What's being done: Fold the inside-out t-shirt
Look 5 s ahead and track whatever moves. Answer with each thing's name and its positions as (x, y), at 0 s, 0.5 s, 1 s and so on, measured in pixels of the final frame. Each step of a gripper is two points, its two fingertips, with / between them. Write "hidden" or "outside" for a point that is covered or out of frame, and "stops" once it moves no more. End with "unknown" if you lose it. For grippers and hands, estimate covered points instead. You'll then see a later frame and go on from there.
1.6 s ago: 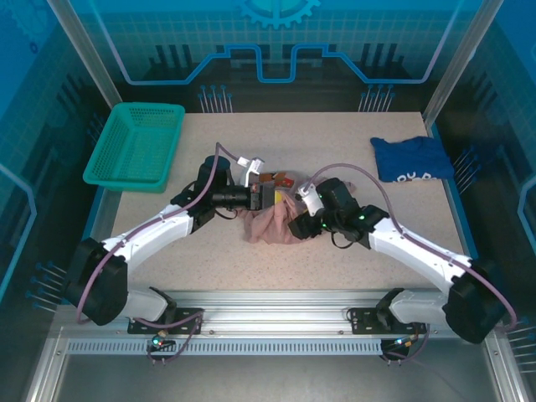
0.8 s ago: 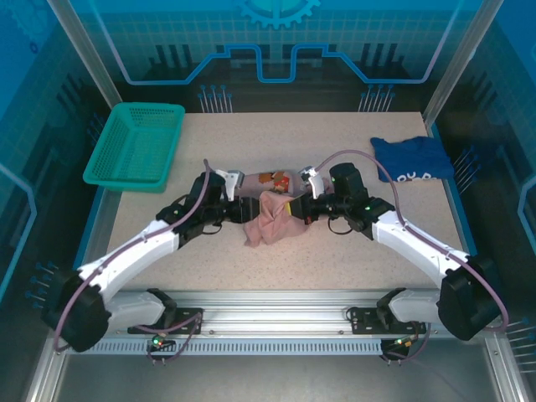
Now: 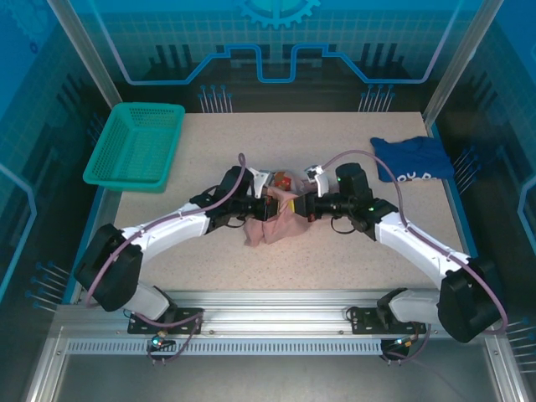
robot's left gripper: (278, 207)/(278, 207) (274, 197)/(274, 197) (270, 198)/(270, 198) (271, 198)/(271, 198) (270, 199)/(270, 199) (268, 199)/(268, 199) (251, 194)/(251, 194) (247, 205)/(256, 205) (268, 213)/(276, 215) (274, 204)/(285, 206) (282, 218)/(289, 219)
robot's right gripper: (290, 203)/(290, 203) (306, 199)/(306, 199) (306, 207)/(311, 203) (287, 212)/(292, 205) (286, 205)/(292, 196) (288, 202)/(288, 202) (307, 198)/(308, 198) (304, 203)/(304, 203) stops

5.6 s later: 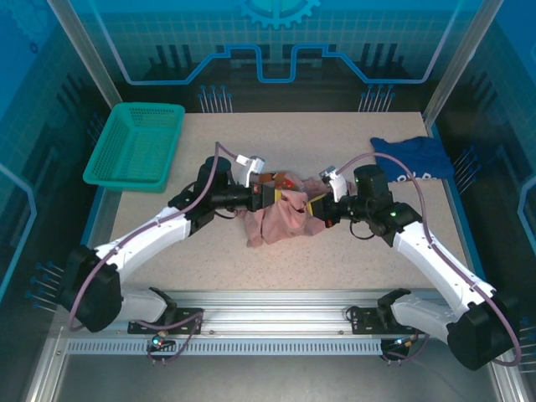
robot's left gripper: (280, 195)/(280, 195) (258, 212)/(258, 212) (255, 223)/(269, 229) (280, 224)/(281, 224) (281, 219)/(281, 219) (275, 215)/(275, 215) (274, 216)/(274, 216) (273, 215)/(273, 215) (253, 206)/(260, 207) (250, 207)/(269, 214) (249, 195)/(264, 200)
robot's right gripper: (309, 205)/(309, 205) (311, 202)/(311, 202) (300, 213)/(300, 213) (303, 213)/(303, 213) (304, 209)/(304, 209) (300, 216)/(306, 209) (290, 211)/(299, 205) (293, 211)/(293, 211) (286, 202)/(286, 202) (275, 202)/(275, 202) (275, 201)/(275, 201)

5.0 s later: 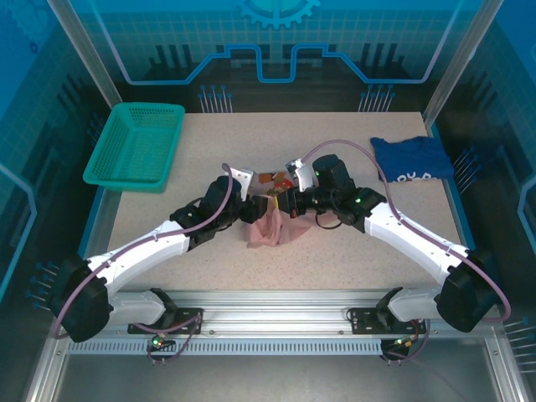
robot's left gripper: (249, 195)/(264, 200) (255, 202)/(255, 202) (280, 219)/(280, 219) (251, 205)/(251, 205) (228, 213)/(241, 213) (244, 219)/(254, 220) (250, 220)/(257, 221) (255, 216)/(255, 216) (238, 197)/(238, 197) (244, 207)/(244, 207) (274, 250)/(274, 250)
robot's right gripper: (275, 201)/(275, 201) (279, 197)/(279, 197) (294, 194)/(294, 194) (283, 203)/(283, 203) (261, 203)/(261, 203) (260, 199)/(260, 199) (263, 196)/(263, 196) (271, 190)/(271, 190) (296, 185)/(297, 185) (306, 191)/(306, 191) (330, 226)/(330, 226)

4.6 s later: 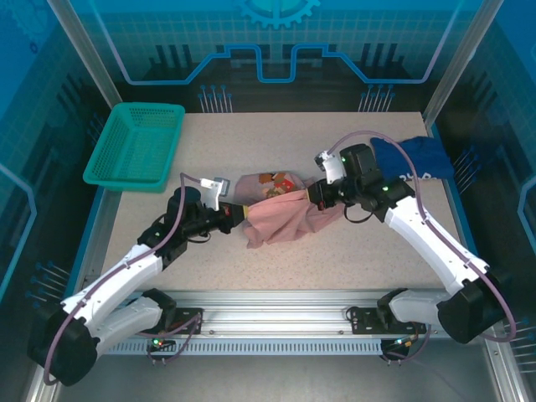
pink printed t-shirt: (285, 208) (286, 213) (288, 218) (290, 215) (292, 199) (298, 198) (298, 209) (296, 215) (297, 213) (298, 207) (300, 214)
robot's left gripper: (247, 209)/(247, 209) (280, 262)/(280, 262) (266, 228)/(280, 234) (230, 208)/(245, 199) (250, 188)/(250, 188) (257, 164)/(258, 164) (245, 233)/(257, 236) (241, 224)/(256, 223) (254, 222)/(255, 222) (246, 198)/(246, 198) (281, 256)/(287, 260)
robot's right gripper: (309, 193)/(309, 193) (336, 242)/(336, 242) (323, 220)/(337, 220) (281, 182)/(297, 181) (284, 172)/(285, 172) (314, 172)/(318, 171) (314, 215)/(326, 214) (285, 206)/(296, 203) (290, 190)/(290, 190) (306, 157)/(306, 157) (346, 229)/(353, 228)

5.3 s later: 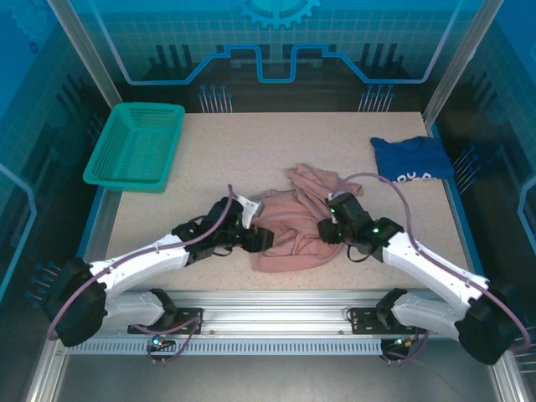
robot's left gripper: (261, 233)/(274, 238) (241, 246)/(255, 245) (250, 231)/(250, 231) (232, 206)/(232, 206) (233, 217)/(251, 220) (277, 227)/(292, 234) (288, 222)/(288, 222) (279, 202)/(279, 202) (280, 213)/(280, 213) (280, 213)/(280, 213) (253, 203)/(253, 203)
robot's right gripper: (324, 227)/(335, 224) (304, 231)/(316, 225) (316, 208)/(316, 208) (323, 189)/(323, 189) (303, 205)/(315, 201) (309, 227)/(325, 223) (321, 222)/(322, 222) (327, 210)/(328, 210) (316, 217)/(328, 212) (300, 222)/(314, 213) (297, 206)/(297, 206)

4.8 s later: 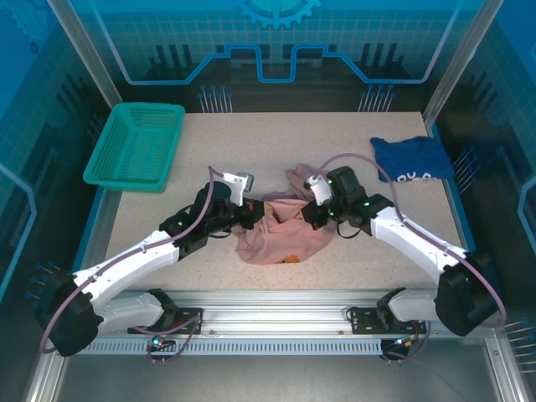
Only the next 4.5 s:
robot's left gripper: (265, 205)/(265, 205) (243, 203)/(255, 206) (272, 217)/(282, 220) (279, 210)/(285, 210) (282, 204)/(282, 204) (281, 207)/(281, 207) (279, 203)/(279, 203) (278, 203)/(278, 203) (265, 196)/(265, 196) (255, 197)/(255, 197)
robot's right gripper: (303, 213)/(303, 212) (291, 204)/(292, 204) (291, 202)/(291, 202) (291, 202)/(291, 202) (300, 198)/(300, 198) (311, 188)/(317, 187) (292, 222)/(300, 216) (283, 213)/(289, 210) (295, 203)/(295, 203) (295, 201)/(295, 201)

